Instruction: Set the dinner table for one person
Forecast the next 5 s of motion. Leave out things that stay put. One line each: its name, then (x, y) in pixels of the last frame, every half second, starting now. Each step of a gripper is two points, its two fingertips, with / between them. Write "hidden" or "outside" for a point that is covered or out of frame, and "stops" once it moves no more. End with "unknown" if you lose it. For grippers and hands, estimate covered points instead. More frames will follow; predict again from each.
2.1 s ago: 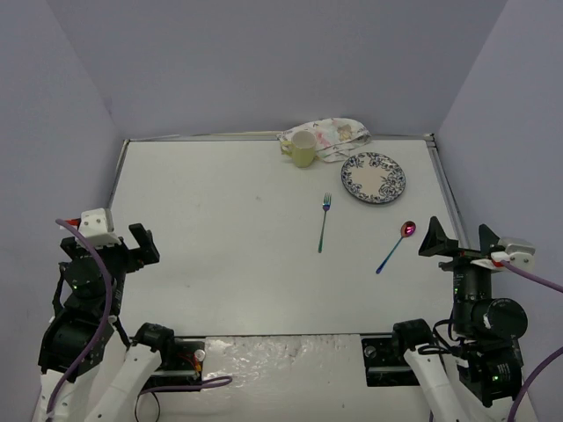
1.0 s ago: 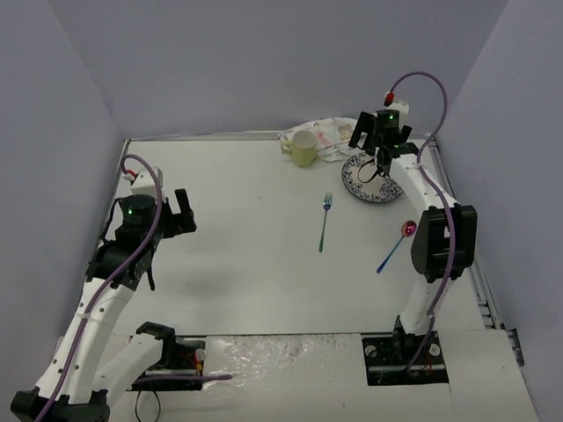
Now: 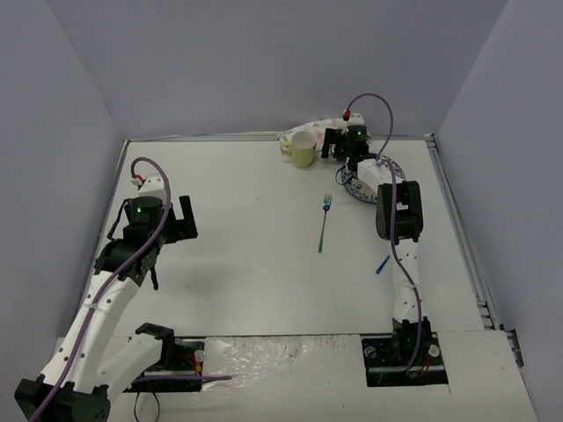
animal-print cloth placemat: (324, 139) (319, 142) (299, 153) (280, 165) (257, 188) (217, 254) stops
robot's left gripper: (159, 225)/(191, 221) (159, 226)/(192, 221) (158, 225)/(191, 221) (157, 225)/(190, 220) (137, 227)/(173, 222) (149, 243)/(182, 236) (160, 238)/(191, 229) (139, 226)/(166, 211) (137, 219)/(159, 203) (141, 226)/(164, 213) (149, 219)/(155, 216)
robot's right gripper: (323, 146)/(345, 146) (335, 145)/(335, 145) (359, 93)/(359, 93) (342, 87)/(342, 87) (247, 144)/(247, 144) (298, 245)/(315, 236) (292, 228)/(310, 218) (283, 221)/(299, 213) (283, 227)/(298, 218) stops

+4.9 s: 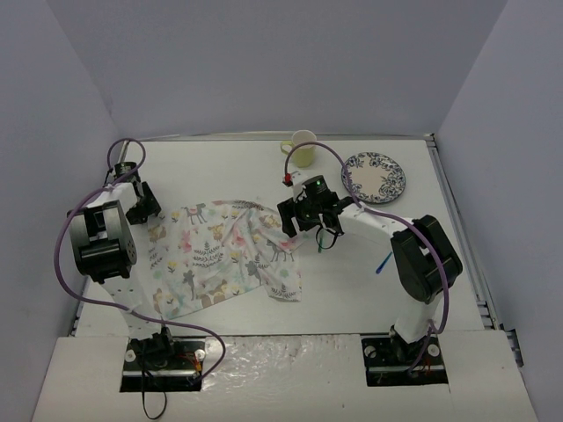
animal-print cloth placemat: (221, 254) (221, 254) (221, 254) (221, 254) (222, 247) (216, 186) (226, 186) (229, 228) (230, 236) stops
robot's left gripper: (147, 220)/(156, 215) (155, 215)/(155, 215) (159, 218)/(159, 218) (158, 219)/(158, 219) (144, 184)/(144, 184) (110, 109)/(110, 109) (123, 190)/(123, 190) (95, 243)/(114, 228) (145, 210)/(172, 200) (160, 204)/(183, 199) (166, 213)/(183, 209)
robot's right gripper: (284, 229)/(300, 219) (287, 228)/(304, 219) (289, 232)/(304, 224) (292, 230)/(293, 229) (299, 204)/(299, 204) (316, 107)/(316, 107) (302, 207)/(302, 207) (286, 268)/(293, 263) (286, 239)/(307, 229) (294, 228)/(316, 220) (287, 221)/(306, 216)

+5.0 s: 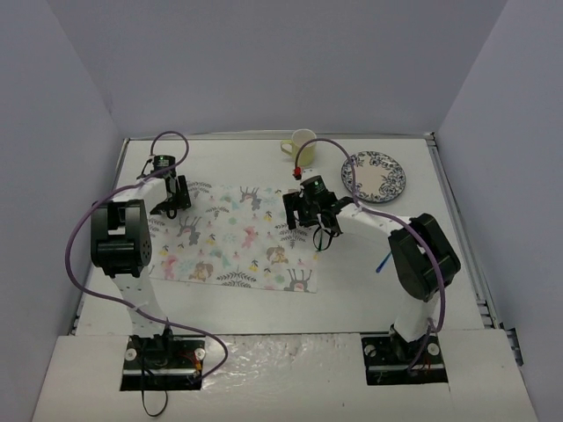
animal-print cloth placemat: (230, 236) (224, 235) (212, 244) (199, 265) stops
robot's left gripper: (165, 213)/(184, 209) (167, 211)/(174, 209) (155, 218)/(160, 217) (134, 246)/(140, 244) (126, 254)/(133, 251) (124, 249)/(137, 244) (114, 238)/(134, 226) (135, 226)/(166, 214) (143, 231)/(176, 225) stops
robot's right gripper: (288, 222)/(308, 217) (291, 220)/(296, 219) (284, 228)/(284, 228) (267, 252)/(268, 252) (269, 249)/(271, 249) (272, 248)/(275, 247) (287, 217)/(296, 215) (285, 225)/(294, 223) (279, 224)/(287, 221) (277, 221)/(285, 218) (278, 218)/(286, 215)

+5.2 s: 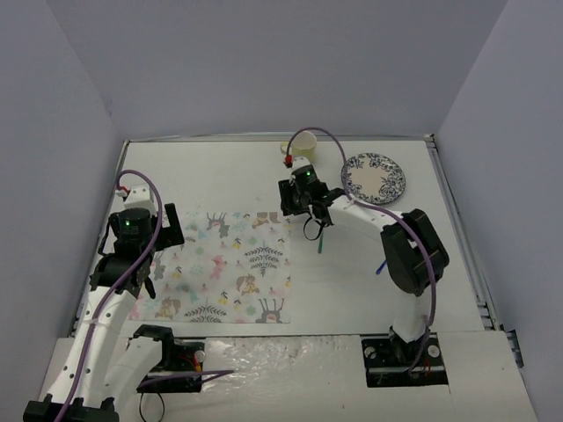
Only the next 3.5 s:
blue floral plate: (373, 178) (373, 178) (373, 178) (373, 178) (373, 178) (372, 178) (371, 177) (361, 166)
robot's right gripper: (283, 205)/(292, 203) (349, 194)/(369, 200) (382, 205)/(402, 224) (379, 193)/(391, 214) (379, 182)/(385, 202) (381, 197)/(382, 198) (384, 199)/(384, 200) (379, 185)/(379, 186)

